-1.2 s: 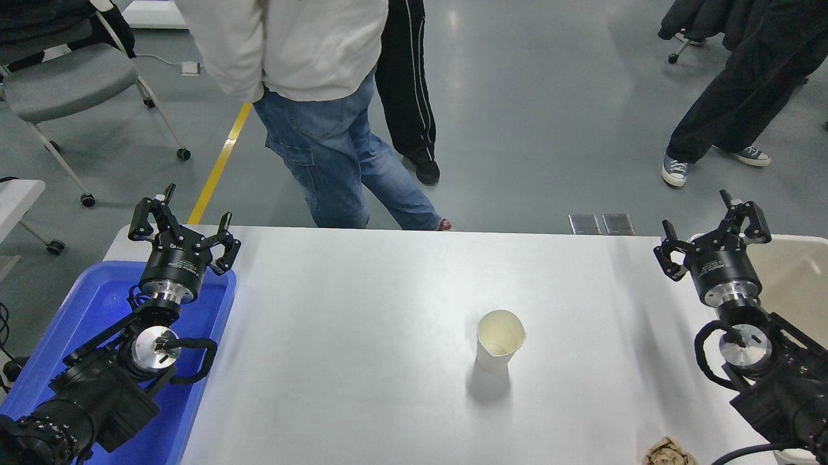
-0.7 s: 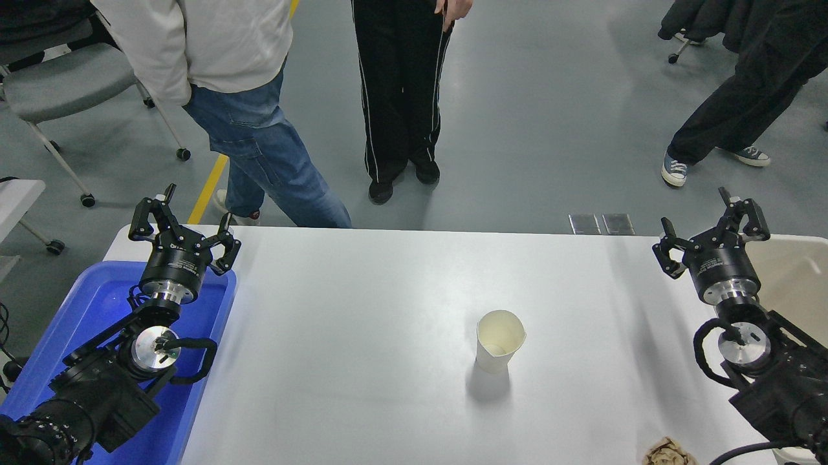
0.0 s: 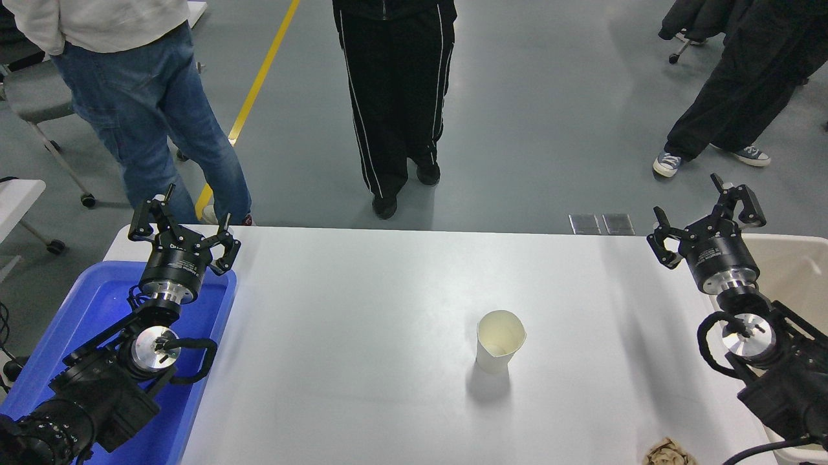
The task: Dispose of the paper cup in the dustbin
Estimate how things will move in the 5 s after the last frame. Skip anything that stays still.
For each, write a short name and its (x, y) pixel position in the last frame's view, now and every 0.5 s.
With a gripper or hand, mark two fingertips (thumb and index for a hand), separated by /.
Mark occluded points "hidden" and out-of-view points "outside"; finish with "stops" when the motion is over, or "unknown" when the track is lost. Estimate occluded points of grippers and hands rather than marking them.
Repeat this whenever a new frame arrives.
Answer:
white paper cup: (499, 340) (499, 340) (499, 340) (499, 340) (499, 340) (499, 340) (498, 341) (489, 346) (489, 337) (504, 296) (527, 242)
right gripper: (656, 208)/(713, 174) (633, 205)/(673, 155) (575, 246)/(591, 210) (519, 288)/(534, 280) (499, 322)/(508, 314) (489, 331)/(497, 322) (488, 335)/(496, 328) (492, 334)/(499, 340) (498, 323)/(505, 330) (513, 280)/(522, 288) (538, 224)/(548, 231)
human hand on the left: outside outside (429, 1)/(434, 12) (400, 0)/(416, 15) (360, 0)/(378, 14) (347, 0)/(364, 12) (362, 0)/(379, 14) (362, 0)/(377, 15) (344, 3)/(358, 17) (285, 4)/(298, 17) outside
human hand on the right: outside outside outside outside outside outside outside outside (340, 62)/(353, 84) (263, 60)/(266, 77) (207, 74)/(236, 96)

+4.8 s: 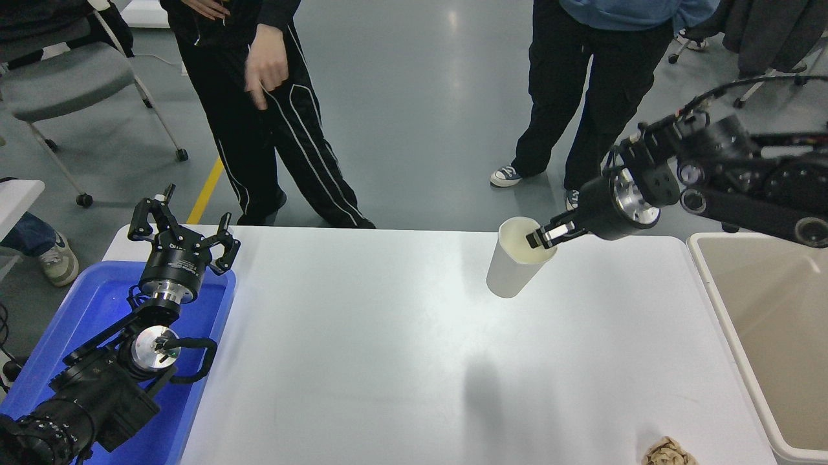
white paper cup: (519, 257) (551, 230) (635, 226) (747, 246) (801, 281) (820, 315) (822, 327) hidden hidden hidden hidden
right gripper: (529, 239)/(540, 247) (562, 213)/(573, 219) (653, 215)/(665, 219) (735, 229)/(748, 231) outside outside outside outside outside (812, 303)/(820, 250) (706, 240)/(747, 192)
human hand on the left: (215, 0)/(229, 14) outside (166, 2)/(182, 12) (172, 2)/(187, 15) (199, 3)/(214, 20) (256, 4)/(273, 21) (260, 0)/(274, 8) (248, 1)/(263, 10) (249, 1)/(264, 12) (252, 3)/(268, 14) (256, 3)/(270, 14)
human hand on the right: (248, 85)/(263, 108) (162, 42)/(186, 58) (126, 4)/(135, 12) (132, 3)/(141, 12) outside (219, 4)/(221, 14) (229, 1)/(234, 10) (209, 8)/(217, 16) (206, 13)/(215, 21) (210, 14)/(219, 23) (213, 14)/(222, 23)

